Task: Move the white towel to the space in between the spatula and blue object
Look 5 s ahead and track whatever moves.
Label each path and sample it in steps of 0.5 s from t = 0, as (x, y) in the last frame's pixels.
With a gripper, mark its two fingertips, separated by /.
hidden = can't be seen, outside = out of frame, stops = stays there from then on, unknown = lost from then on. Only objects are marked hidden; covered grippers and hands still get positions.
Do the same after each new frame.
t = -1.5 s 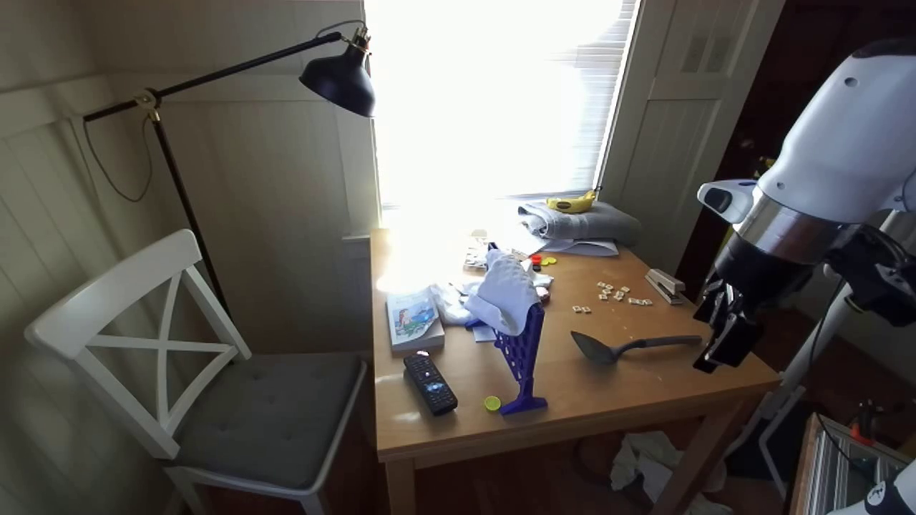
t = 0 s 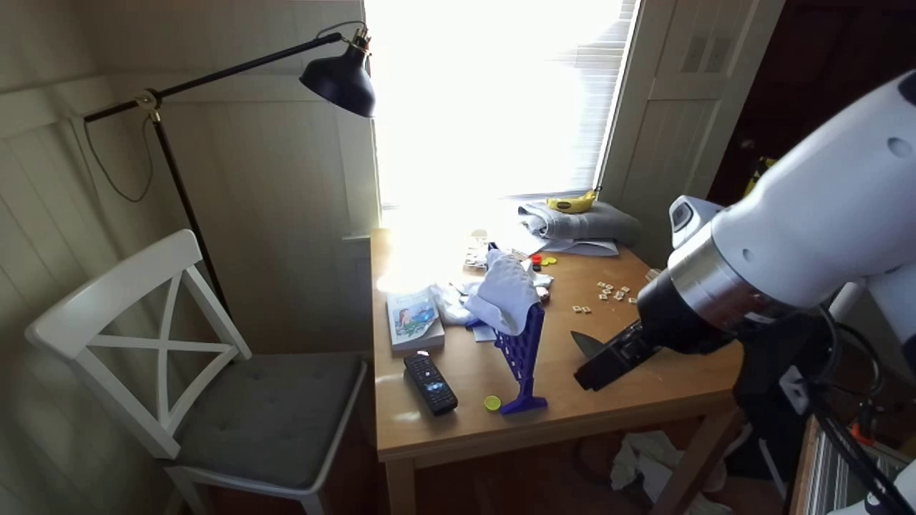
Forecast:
white towel: (502, 293) (502, 293) (502, 293) (502, 293) (502, 293) (502, 293) (502, 293) (502, 293) (502, 289) (503, 270) (552, 245)
gripper: (629, 345)/(585, 378) (570, 296)/(523, 315) (527, 313)/(476, 326) (514, 299)/(465, 310) (511, 312)/(462, 325) (514, 313)/(467, 325) (514, 317)/(473, 329) (503, 323)/(487, 327) (495, 321)/(494, 321) (509, 239)/(507, 239) (594, 175)/(593, 174)

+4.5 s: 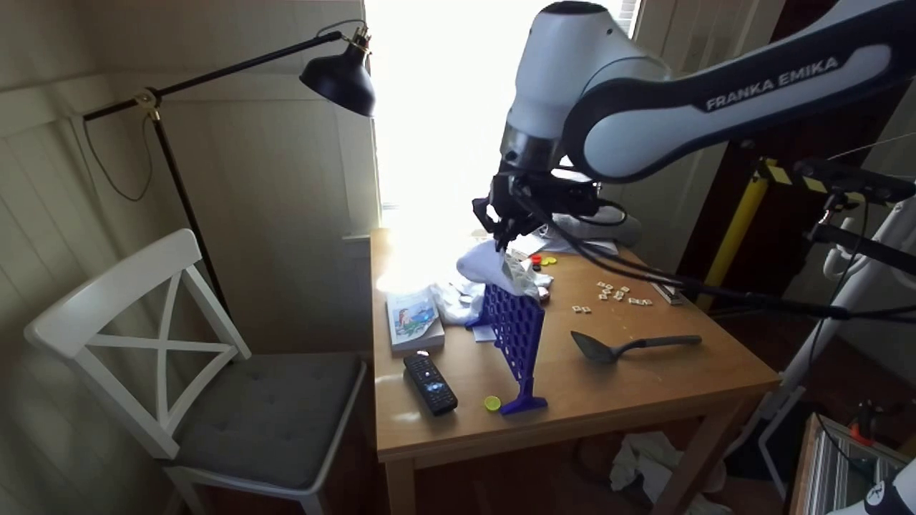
white towel: (499, 272) (549, 246) (605, 261) (646, 272) (656, 269) (665, 266) (666, 270) (651, 284) (637, 298) (627, 310) (623, 324)
gripper: (505, 246)/(503, 246) (588, 176)/(586, 175) (659, 183)/(657, 183) (666, 206)/(665, 204) (664, 224)/(662, 223) (701, 202)/(700, 201) (670, 208)/(668, 207) (646, 225)/(644, 225) (650, 242)/(649, 242) (648, 276)/(647, 276) (644, 291)/(642, 291)

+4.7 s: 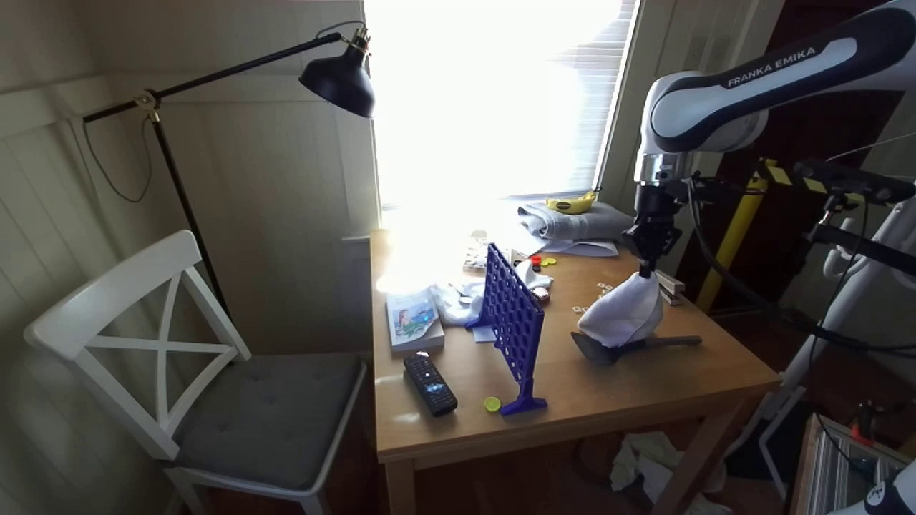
white towel: (624, 313) (623, 329) (624, 345) (629, 358) stops
gripper: (650, 276)/(648, 276) (640, 310)/(639, 311) (640, 362)/(638, 362) (645, 317)/(625, 323) (659, 285)/(636, 291) (661, 296)/(648, 301) (655, 296)/(643, 300) (657, 295)/(648, 295) (653, 292)/(647, 292) (653, 292)/(647, 292) (654, 279)/(650, 280)

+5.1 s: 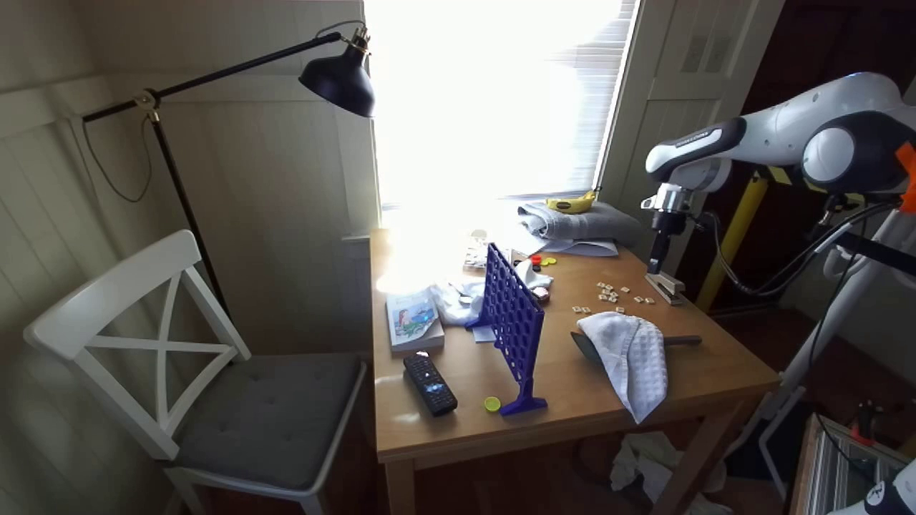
gripper: (657, 273)/(654, 273) (667, 277)/(666, 275) (669, 295)/(669, 296) (666, 299)/(666, 300) (665, 313)/(664, 309) (663, 316)/(664, 310) (646, 320)/(649, 313) (645, 317)/(646, 310) (643, 316)/(643, 311) (639, 321)/(638, 315) (635, 326)/(635, 322)

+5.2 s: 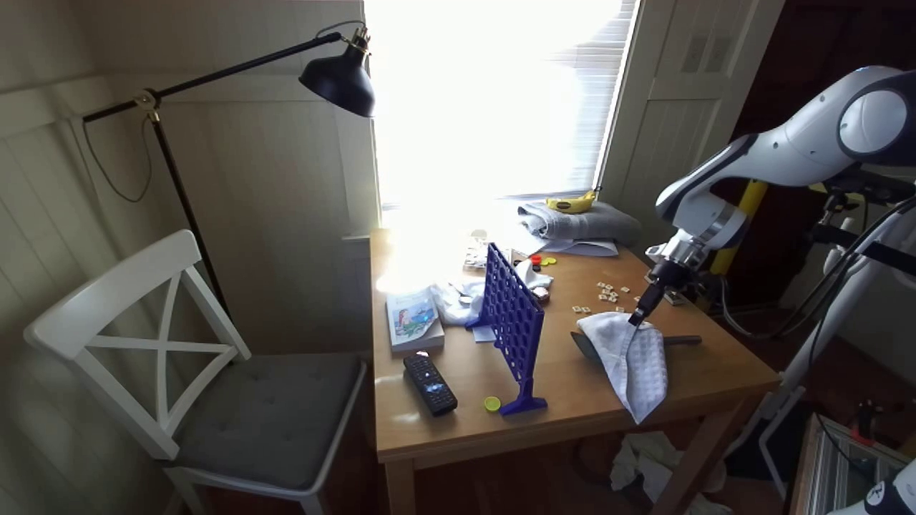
white towel: (630, 359) (630, 358) (632, 365) (638, 382) (638, 385) (593, 368) (579, 362) (573, 358) (573, 361) (573, 365) (574, 369)
gripper: (635, 326)/(634, 323) (637, 323)/(636, 323) (636, 332)/(637, 332) (634, 356)/(635, 356) (630, 353)/(632, 354) (565, 311)/(566, 312) (543, 277)/(544, 278) (549, 267)/(556, 273) (555, 265)/(565, 276) (566, 270)/(567, 283) (598, 283)/(592, 298)

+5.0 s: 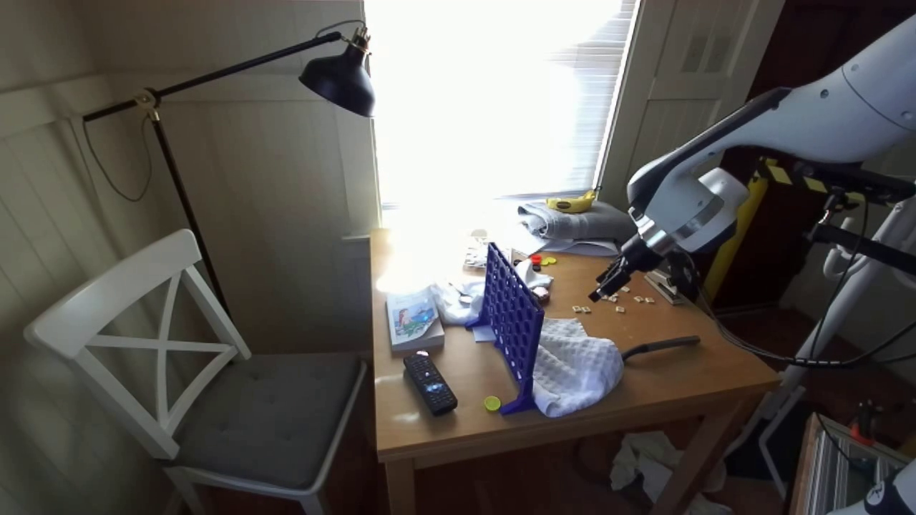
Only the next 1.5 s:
gripper: (598, 283)/(592, 298) (612, 324)/(609, 338) (599, 324)/(595, 338) (584, 320)/(578, 335)

